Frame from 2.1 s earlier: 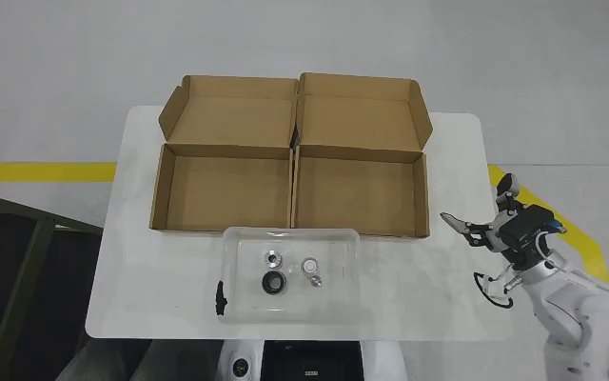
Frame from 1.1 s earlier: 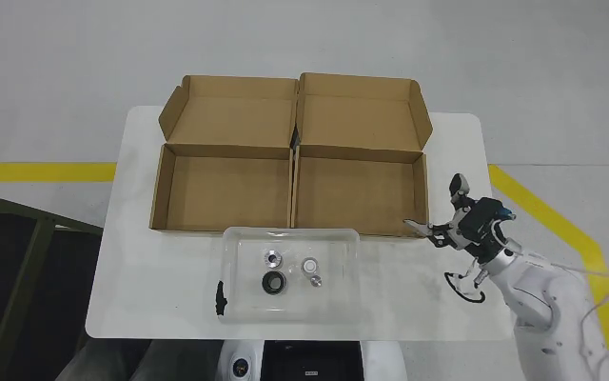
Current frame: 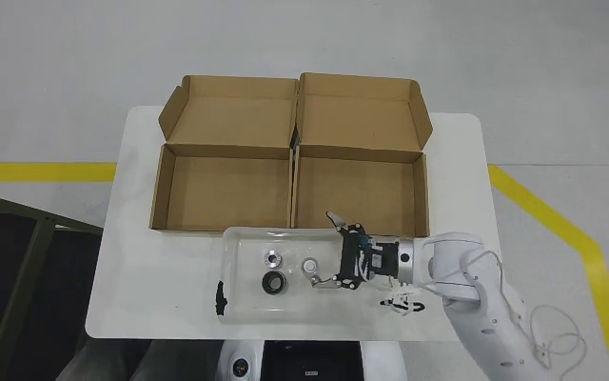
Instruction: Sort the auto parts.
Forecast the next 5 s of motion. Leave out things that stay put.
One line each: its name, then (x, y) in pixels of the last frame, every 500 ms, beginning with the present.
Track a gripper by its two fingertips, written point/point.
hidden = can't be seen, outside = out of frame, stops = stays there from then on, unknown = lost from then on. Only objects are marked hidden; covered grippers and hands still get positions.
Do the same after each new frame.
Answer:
small white bottle: (309, 267) (309, 267) (309, 267) (309, 267) (309, 260) (309, 245) (317, 217) (330, 187) (331, 181) (326, 179) (322, 180)
robot's right gripper: (315, 290)/(324, 217) (305, 304)/(309, 234) (305, 304)/(308, 237) (303, 285)/(306, 246) (300, 274)/(301, 256) (298, 258)/(300, 238) (305, 229)/(309, 206) (322, 196)/(328, 173) (325, 188)/(331, 167) (318, 184)/(324, 166) (316, 186)/(321, 171)

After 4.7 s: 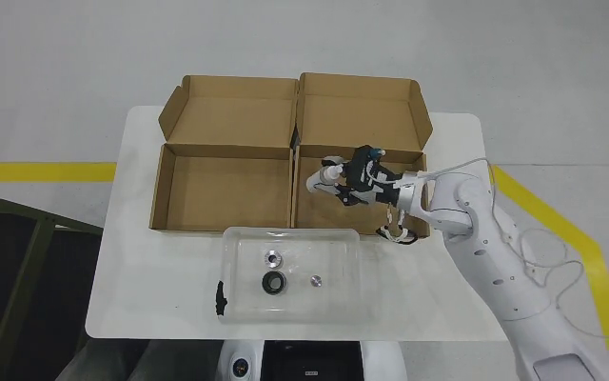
robot's right gripper: (316, 184)/(321, 167) (314, 187)/(319, 172) (310, 189)/(314, 175) (305, 201)/(317, 159) (311, 212)/(325, 148) (307, 257)/(313, 182) (313, 292)/(310, 220) (319, 310)/(313, 243) (320, 304)/(312, 244) (318, 301)/(310, 257) (314, 290)/(311, 272)

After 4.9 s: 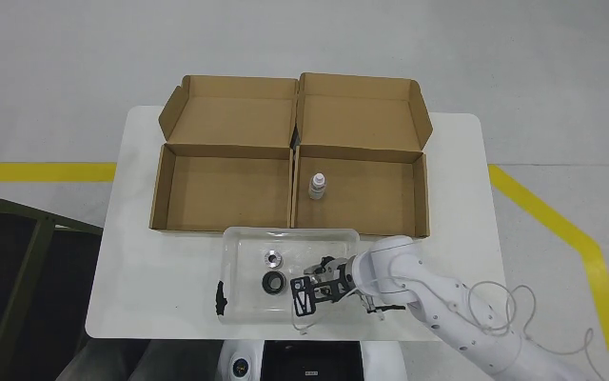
small silver metal fitting: (316, 281) hidden hidden (301, 237) (323, 210) (338, 194) hidden hidden hidden hidden hidden
robot's right gripper: (315, 293)/(310, 270) (308, 285)/(306, 277) (299, 274)/(297, 265) (298, 242)/(298, 232) (315, 214)/(317, 203) (330, 200)/(332, 190) (341, 193)/(343, 185) (343, 188)/(344, 180) (342, 191)/(344, 183) (339, 197)/(342, 177) (341, 188)/(345, 165)

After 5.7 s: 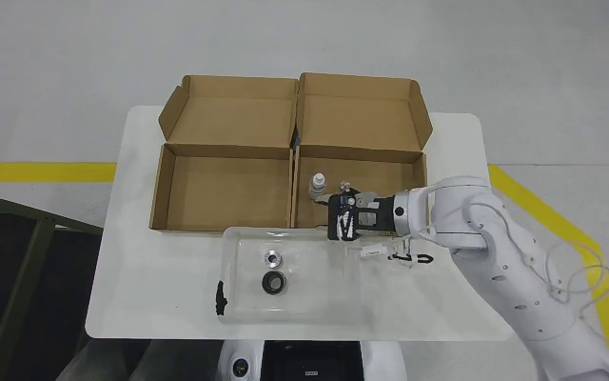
silver metal bushing: (273, 259) (273, 259) (273, 259) (273, 259) hidden hidden (273, 259) (271, 258) (267, 254) (262, 250) (260, 236)
robot's right gripper: (318, 228)/(319, 200) (290, 258)/(288, 230) (277, 270)/(273, 244) (279, 266)/(276, 241) (281, 265)/(279, 242) (277, 269)/(275, 246) (274, 272)/(270, 248) (271, 272)/(267, 248) (265, 271)/(262, 254) (256, 268)/(253, 249) (255, 248)/(253, 228)

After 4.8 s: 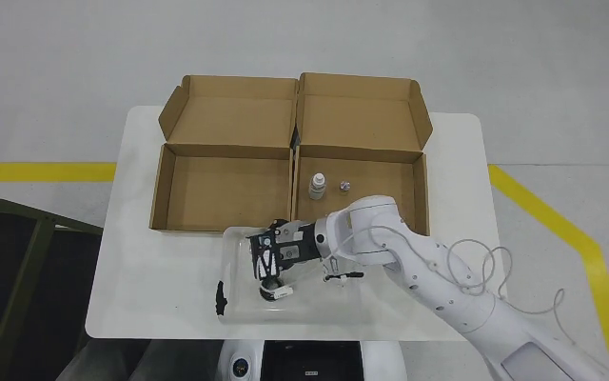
silver metal bushing: (260, 248) (261, 221) (262, 202) hidden hidden hidden hidden hidden hidden (266, 180) (266, 180)
robot's right gripper: (254, 258)/(252, 238) (257, 233)/(257, 213) (257, 209)/(259, 190) (255, 193)/(257, 175) (258, 188)/(259, 172) (259, 190)/(259, 175) (259, 193)/(258, 164) (239, 194)/(237, 163) (240, 219)/(239, 183) (262, 265)/(259, 228) (266, 296)/(261, 260)

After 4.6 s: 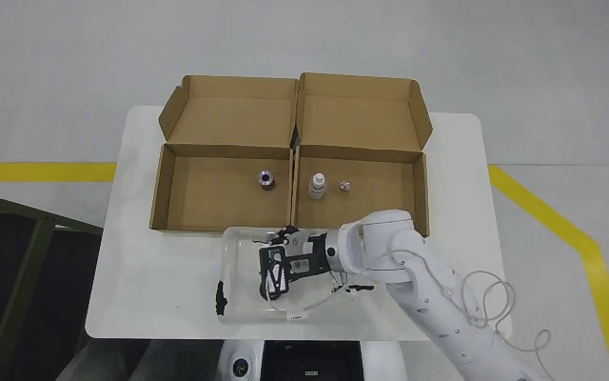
black ring: (272, 289) (272, 289) (272, 289) (271, 288) (271, 288) (268, 283) (261, 273) (258, 251) (257, 221) (258, 204) (259, 198)
robot's right gripper: (262, 274)/(259, 237) (268, 297)/(263, 261) (276, 307)/(269, 266) (281, 308)/(272, 264) (274, 309)/(263, 265) (265, 300)/(259, 276) (261, 292)/(256, 266) (256, 271)/(251, 241) (255, 235)/(254, 205) (253, 211)/(254, 182) (256, 202)/(256, 175)

